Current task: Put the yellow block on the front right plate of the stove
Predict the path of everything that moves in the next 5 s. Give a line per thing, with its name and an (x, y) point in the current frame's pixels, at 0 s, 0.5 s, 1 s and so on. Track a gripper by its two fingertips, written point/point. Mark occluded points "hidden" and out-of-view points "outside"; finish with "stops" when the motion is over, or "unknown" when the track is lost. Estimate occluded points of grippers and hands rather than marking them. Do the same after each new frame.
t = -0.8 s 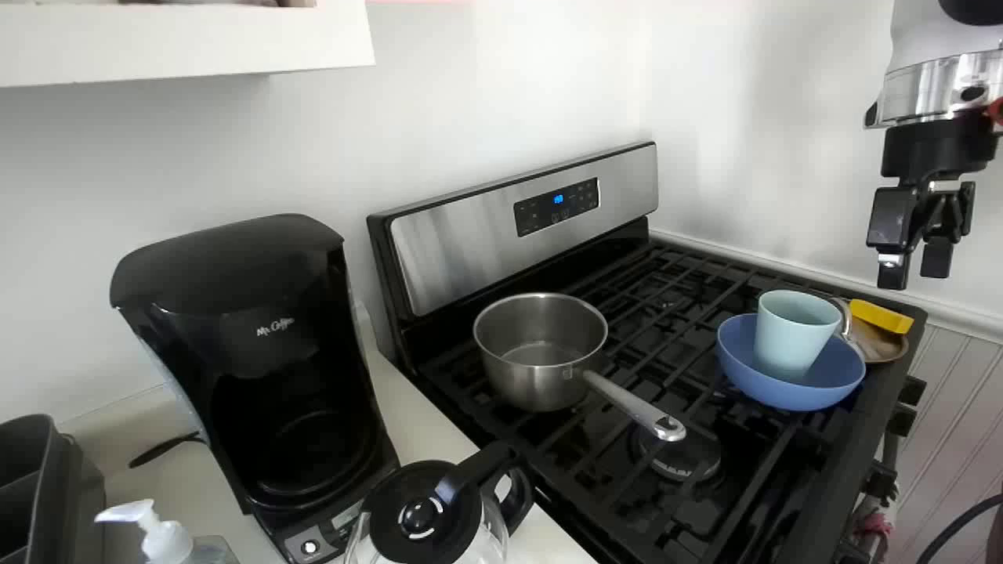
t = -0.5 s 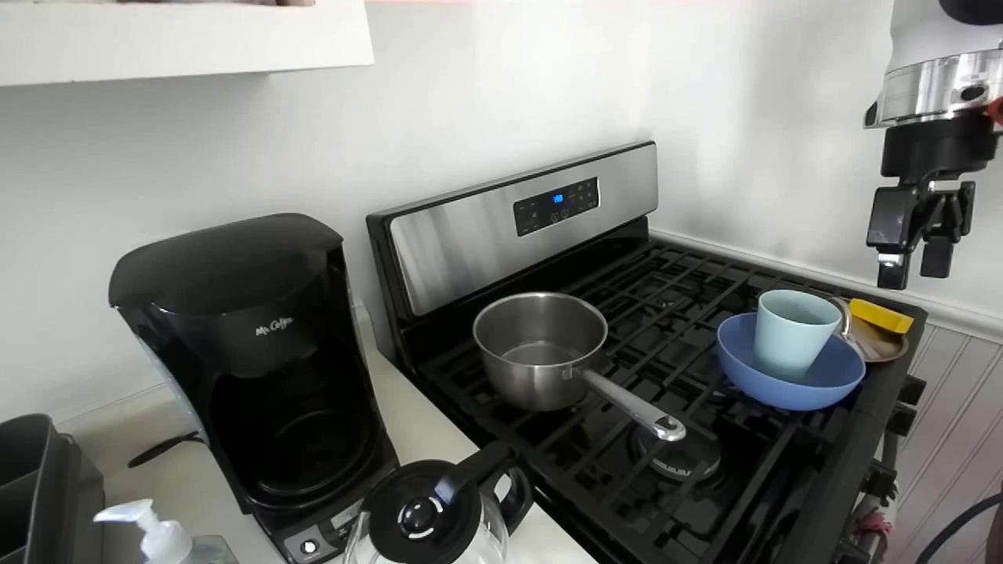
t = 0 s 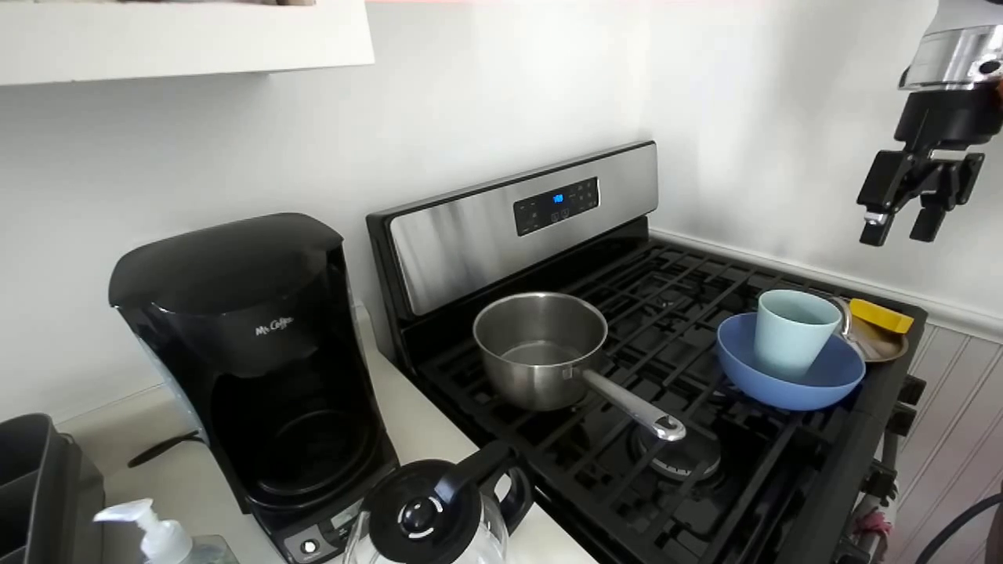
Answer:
yellow block: (881, 316) (881, 316) (881, 316) (881, 316) (881, 316) (881, 316) (881, 316) (884, 309) (889, 296) (829, 211) (820, 198)
gripper: (919, 240)/(872, 243) (948, 238)/(891, 234) (941, 263)/(882, 258) (946, 258)/(886, 255) (951, 285)/(888, 280) (935, 305)/(877, 296) (921, 315)/(866, 307) (888, 319)/(864, 316) (890, 296)/(874, 297) (826, 209)/(814, 212) (819, 202)/(807, 204)

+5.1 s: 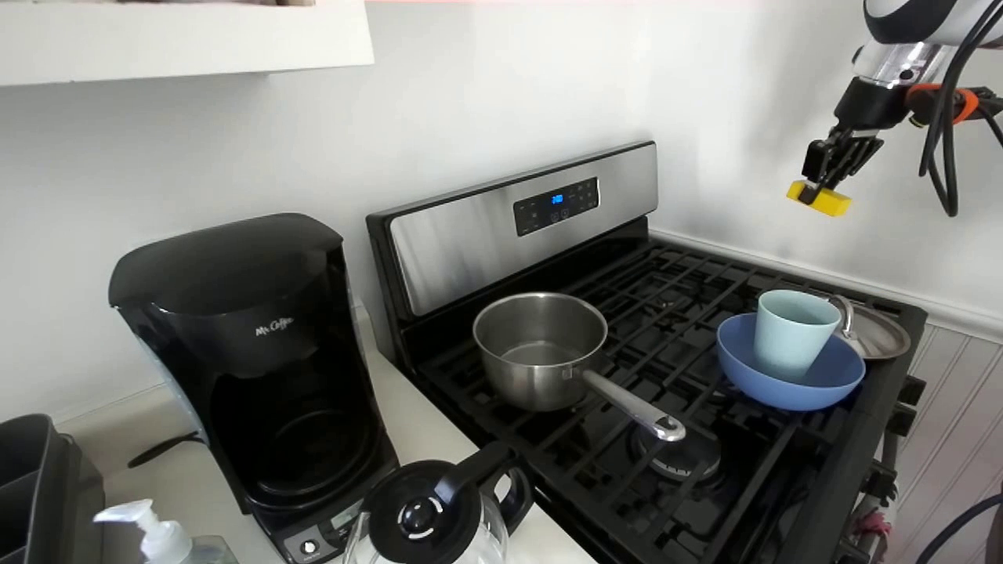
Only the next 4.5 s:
yellow block: (820, 197) (790, 201) (760, 204) (735, 211) (719, 225) (706, 240) (698, 251) (692, 255) (685, 258) (680, 260)
gripper: (816, 199)/(805, 202) (763, 169)/(754, 172) (746, 187)/(737, 190) (730, 223)/(722, 227) (714, 231)/(707, 234) (703, 240)/(697, 244) (700, 253)/(694, 257) (687, 255)/(682, 259) (683, 252)/(673, 259) (683, 234)/(668, 245)

